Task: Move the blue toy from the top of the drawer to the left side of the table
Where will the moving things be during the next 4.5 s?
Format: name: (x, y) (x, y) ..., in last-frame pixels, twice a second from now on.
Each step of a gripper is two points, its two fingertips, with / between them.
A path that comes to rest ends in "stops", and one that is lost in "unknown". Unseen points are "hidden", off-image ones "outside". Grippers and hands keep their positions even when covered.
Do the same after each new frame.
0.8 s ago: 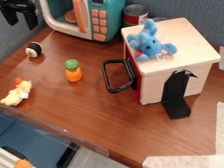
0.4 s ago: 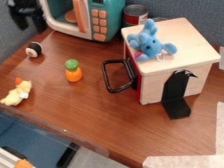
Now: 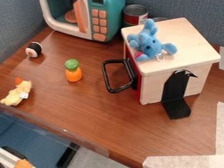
blue plush elephant: (149, 43) (149, 43) (149, 43) (150, 42) (149, 38) (140, 32) (92, 1) (67, 23) (64, 44) (57, 51)
black robot gripper: outside (113, 2)/(133, 13) (141, 18)/(161, 34) (150, 27)/(168, 44) (140, 33)/(157, 48) (130, 31)/(144, 44) (84, 0)/(98, 8) (57, 25)/(71, 31) (56, 45)/(70, 51) (46, 43)/(64, 48)

